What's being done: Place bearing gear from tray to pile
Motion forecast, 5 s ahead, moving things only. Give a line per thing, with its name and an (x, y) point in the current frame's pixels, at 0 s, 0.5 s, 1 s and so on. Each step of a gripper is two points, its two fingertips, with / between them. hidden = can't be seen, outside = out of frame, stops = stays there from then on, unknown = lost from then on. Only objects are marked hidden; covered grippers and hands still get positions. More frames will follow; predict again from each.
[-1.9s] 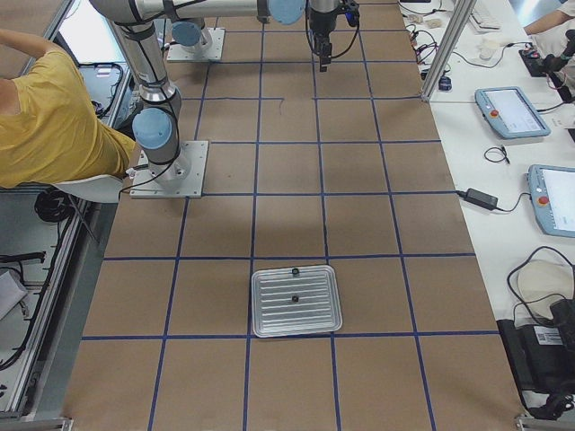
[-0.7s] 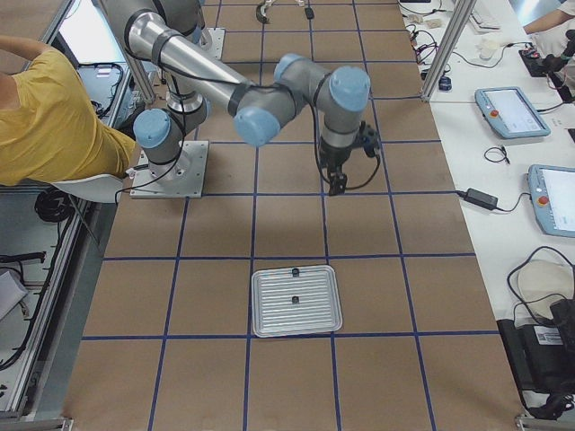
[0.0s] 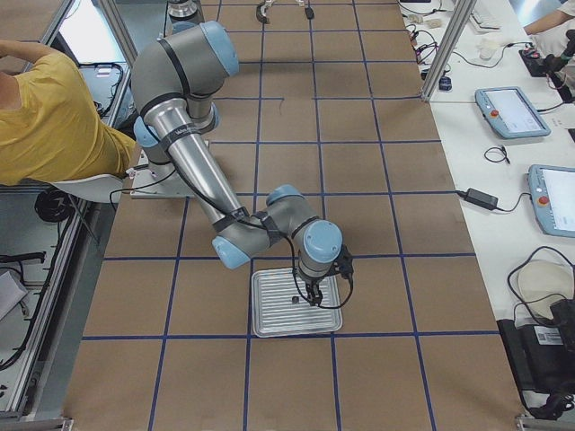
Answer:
small black bearing gear: (295, 299) (295, 299) hidden hidden hidden (337, 176) (328, 140) (312, 84) (302, 82) (303, 95) hidden
robot's right gripper: (304, 270)/(310, 299) (299, 282)/(304, 310) (294, 289)/(297, 310) (294, 294)/(297, 308) (297, 295)/(298, 302) (324, 224)/(326, 230) (333, 128)/(333, 133) (310, 79)/(310, 83) (298, 77)/(298, 81) (299, 76)/(300, 88) (318, 90)/(323, 109)

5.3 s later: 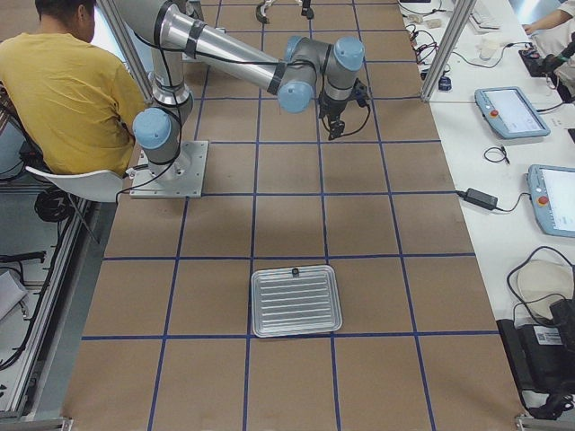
small black bearing gear: hidden hidden (303, 101) (303, 101) (303, 101) (303, 102) (307, 94) (311, 85) hidden hidden hidden
robot's left gripper: (304, 2)/(304, 14) (307, 44)/(305, 57) (306, 72)/(302, 85) (304, 87)/(299, 100) (307, 93)/(301, 105) (306, 98)/(302, 105) (306, 99)/(304, 103) (317, 75)/(315, 79) (331, 30)/(330, 33) (320, 3)/(320, 6) outside
robot's right gripper: (322, 116)/(330, 136) (311, 173)/(330, 192) (280, 227)/(306, 241) (281, 258)/(308, 260) (285, 271)/(312, 273) (284, 270)/(310, 274) (284, 271)/(308, 274) (285, 270)/(306, 273) (287, 270)/(305, 272) stops

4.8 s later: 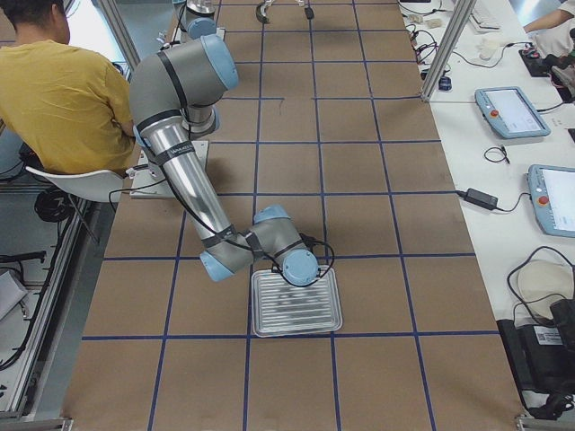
small black bearing gear: hidden hidden hidden hidden (343, 116) (321, 99) (300, 81) (301, 84) (301, 87) stops
robot's left gripper: outside outside outside outside outside outside outside outside/(312, 6) (320, 20)/(319, 30) (316, 47)/(318, 59) (310, 69)/(314, 82)
robot's right gripper: (288, 271)/(303, 272) (293, 271)/(300, 272) (307, 246)/(314, 248) (343, 171)/(350, 174) (338, 105)/(342, 109) (307, 77)/(308, 80) (298, 78)/(299, 82) (315, 73)/(318, 88) (331, 76)/(336, 94) (315, 51)/(319, 70) (311, 58)/(316, 75)

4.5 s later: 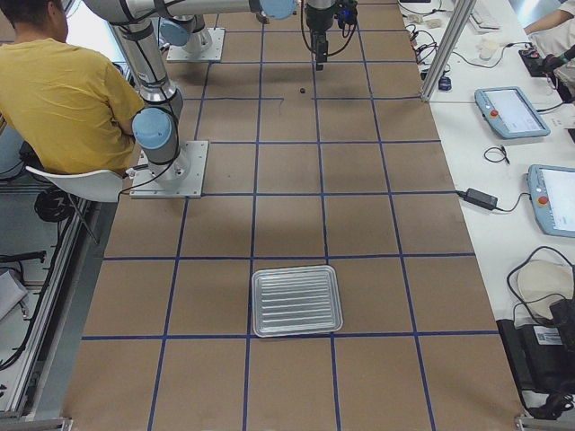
robot's left gripper: (316, 47)/(318, 59) (310, 69)/(314, 82) (306, 80)/(309, 93) (303, 83)/(306, 94) (300, 87)/(301, 91) (307, 77)/(308, 80) (317, 28)/(317, 32) (305, 2)/(305, 5) (296, 5)/(296, 7) (297, 10)/(297, 13) (297, 11)/(297, 14)

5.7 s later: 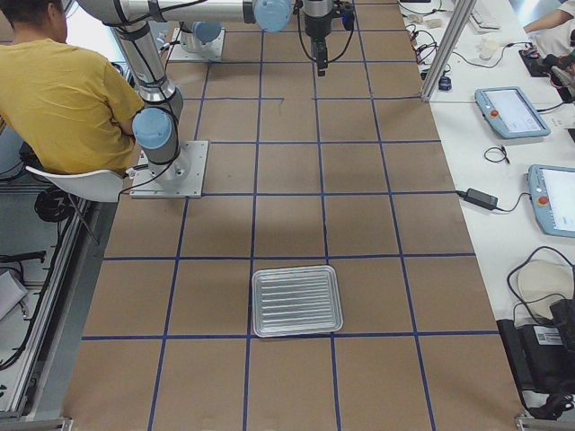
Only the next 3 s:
robot's left gripper: (295, 10)/(295, 12) (295, 8)/(295, 12) (297, 4)/(297, 11) outside outside outside outside

